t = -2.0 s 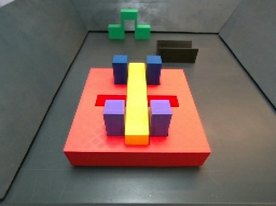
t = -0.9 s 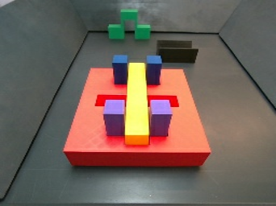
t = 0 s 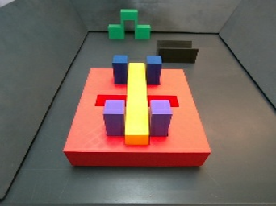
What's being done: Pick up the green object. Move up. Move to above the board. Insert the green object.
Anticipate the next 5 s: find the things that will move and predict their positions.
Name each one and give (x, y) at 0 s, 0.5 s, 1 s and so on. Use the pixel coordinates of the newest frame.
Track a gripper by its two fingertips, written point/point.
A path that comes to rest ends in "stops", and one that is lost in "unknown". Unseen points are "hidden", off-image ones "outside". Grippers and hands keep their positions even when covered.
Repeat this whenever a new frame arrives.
gripper: outside outside outside (145, 2)/(122, 2) (143, 7)/(120, 6) (142, 12)/(120, 12) (141, 18)/(119, 17) (140, 19)/(118, 19) (133, 19)/(124, 18) stops

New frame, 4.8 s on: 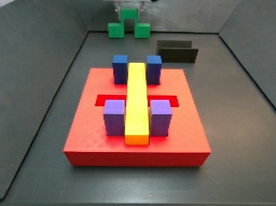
green arch-shaped block: (129, 24) (129, 13) (129, 3) hidden hidden hidden hidden hidden (144, 3) (153, 25) (159, 48)
gripper: (134, 18)/(124, 18) (133, 19)/(124, 19) outside outside outside outside outside outside outside (166, 11)/(139, 10) (178, 35)/(154, 34)

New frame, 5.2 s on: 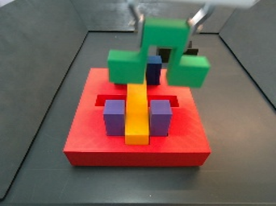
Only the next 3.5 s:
green arch-shaped block: (160, 55) (141, 71) (137, 78) (138, 81) (138, 84) (140, 90) (140, 94) (139, 95)
gripper: (172, 46)/(148, 45) (149, 67)/(127, 64) (148, 72)/(127, 69) (148, 70)/(128, 68) (148, 78)/(128, 76) (150, 84)/(131, 82) (150, 90)/(131, 87) (149, 92)/(130, 89)

